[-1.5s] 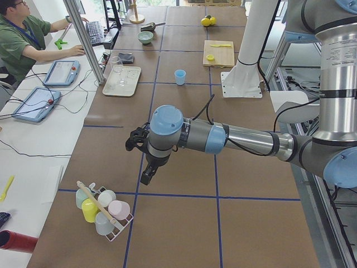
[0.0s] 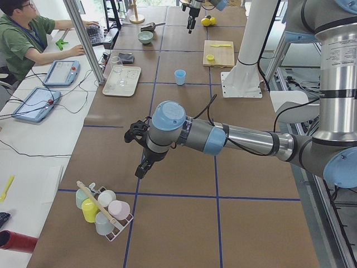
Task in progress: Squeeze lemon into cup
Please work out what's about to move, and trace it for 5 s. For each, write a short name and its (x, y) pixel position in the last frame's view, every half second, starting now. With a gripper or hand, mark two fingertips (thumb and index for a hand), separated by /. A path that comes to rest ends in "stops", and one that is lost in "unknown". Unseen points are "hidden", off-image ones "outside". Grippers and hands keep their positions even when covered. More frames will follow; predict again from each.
hand on the left: (93, 26)/(99, 23) (92, 26)/(98, 23) (92, 27)/(98, 25) (90, 31)/(96, 30) (90, 28)/(96, 26) (87, 25)/(93, 23) (73, 28)/(79, 27) (60, 31)/(64, 31) (51, 25)/(54, 24) (45, 15)/(45, 13) (38, 6)/(36, 2)
robot's right gripper: (187, 31)/(185, 27) (198, 46)/(196, 41) (205, 55)/(204, 49) (206, 59)/(205, 52) (207, 60)/(206, 53) stops

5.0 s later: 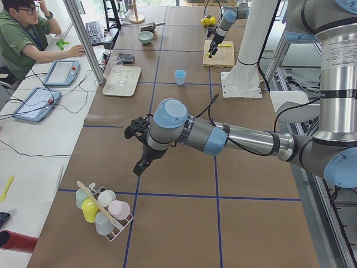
lemon half: (210, 55) (208, 54) (199, 57) (190, 60) (183, 64) (182, 66) (181, 69) (180, 74) hidden hidden hidden
hand on the right: (80, 46)/(84, 47) (67, 36)/(71, 39) (68, 36)/(72, 39) (71, 38)/(75, 40) (71, 38)/(76, 40) (67, 35)/(71, 38) (63, 33)/(67, 36) stops
hand on the left: (38, 6)/(36, 1) (46, 36)/(43, 38) (50, 41)/(47, 44) (53, 44)/(50, 46) (55, 46)/(53, 48) stops
robot's left gripper: (139, 173)/(153, 157) (139, 173)/(153, 157) (139, 173)/(153, 157) (140, 174)/(154, 158) (141, 175)/(155, 159) (141, 176)/(155, 160) (141, 176)/(155, 160) (142, 177)/(155, 160) (142, 178)/(156, 161) stops
robot's right gripper: (208, 58)/(207, 54) (206, 56)/(206, 52) (200, 60)/(200, 55) (187, 62)/(188, 58) (180, 65)/(181, 60) (179, 67)/(180, 62) (178, 71)/(179, 66) (178, 71)/(179, 68) (178, 71)/(179, 67) (178, 71)/(179, 67) (179, 71)/(180, 63)

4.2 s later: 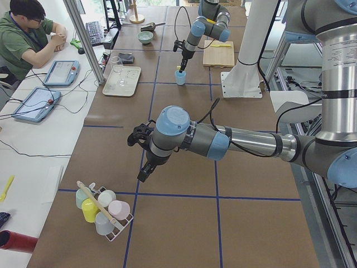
hand on the right: (62, 34)/(66, 37) (62, 34)/(66, 37) (62, 35)/(67, 37) (66, 37)/(71, 40) (70, 40)/(75, 42) stops
hand on the left: (56, 47)/(54, 50) (56, 47)/(54, 50) (56, 47)/(54, 50) (55, 47)/(53, 50) (54, 46)/(52, 49) (53, 46)/(51, 48) (52, 45)/(50, 47) (51, 44)/(48, 46) (46, 32)/(42, 33) (38, 16)/(34, 13) (35, 16)/(31, 12)
robot's left gripper: (143, 178)/(157, 162) (144, 179)/(158, 162) (143, 178)/(157, 161) (129, 164)/(145, 150) (128, 148)/(144, 134) (137, 142)/(147, 129) (146, 136)/(152, 123) (152, 136)/(155, 127) (151, 138)/(154, 129) (155, 139)/(158, 131) (158, 140)/(161, 132)
robot's right gripper: (178, 71)/(179, 67) (178, 72)/(180, 66) (177, 68)/(179, 61) (166, 51)/(165, 43) (158, 26)/(156, 20) (169, 11)/(167, 5) (176, 5)/outside stops

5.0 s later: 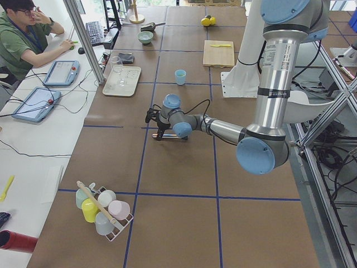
steel muddler with black tip: (170, 136) (170, 136) (170, 136) (169, 132) (164, 112) (158, 92) (162, 72) (167, 63) (172, 61) (177, 60) (180, 61)
robot's left gripper: (158, 140)/(161, 132) (159, 140)/(162, 132) (160, 141)/(163, 133) (160, 139)/(162, 134) (157, 125)/(158, 122) (148, 92)/(151, 89) (157, 60)/(161, 57) (168, 44)/(172, 42) (174, 50)/(178, 49) (175, 51)/(178, 49) (175, 54)/(178, 52)

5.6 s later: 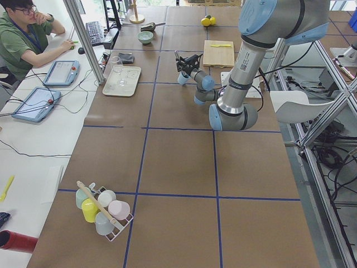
steel muddler with black tip: (181, 66) (179, 56) (174, 64) (167, 74) (161, 93) (157, 113) (159, 124) (161, 135) (163, 140) (166, 143) (165, 144)
hand on the left: (35, 18)/(30, 16) (35, 18)/(30, 16) (35, 18)/(30, 16) (35, 18)/(30, 16) (35, 18)/(30, 16) (36, 18)/(31, 15) (40, 16)/(36, 12) (44, 13)/(42, 10) (41, 14)/(38, 10) (36, 16)/(32, 12) (35, 17)/(31, 14)
robot's left gripper: (176, 60)/(180, 58) (175, 51)/(179, 49) (168, 47)/(171, 45) (161, 65)/(165, 62) (150, 90)/(153, 88) (146, 115)/(148, 113) (150, 136)/(151, 132) (151, 141)/(151, 137) (155, 140)/(156, 137) (156, 142)/(157, 138) (155, 140)/(159, 131)

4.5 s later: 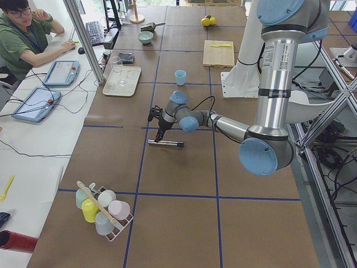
hand on the left: (36, 16)/(32, 12) (35, 17)/(31, 14) (35, 18)/(31, 14) (36, 17)/(32, 14) (36, 17)/(32, 14) (36, 18)/(32, 14) (35, 18)/(31, 14) (35, 17)/(31, 14) (35, 17)/(31, 14) (39, 21)/(36, 18) (41, 23)/(38, 20)
robot's left gripper: (156, 142)/(157, 138) (155, 141)/(158, 132) (143, 139)/(152, 129) (128, 164)/(141, 151) (154, 193)/(161, 173) (157, 192)/(164, 172) (154, 202)/(161, 182) (156, 196)/(163, 176) (155, 191)/(162, 171) stops
robot's right gripper: (177, 5)/outside (177, 5)/outside (177, 5)/outside (177, 5)/outside (177, 5)/outside (178, 4)/outside (186, 3)/outside (186, 4)/outside (183, 6)/(182, 1) stops

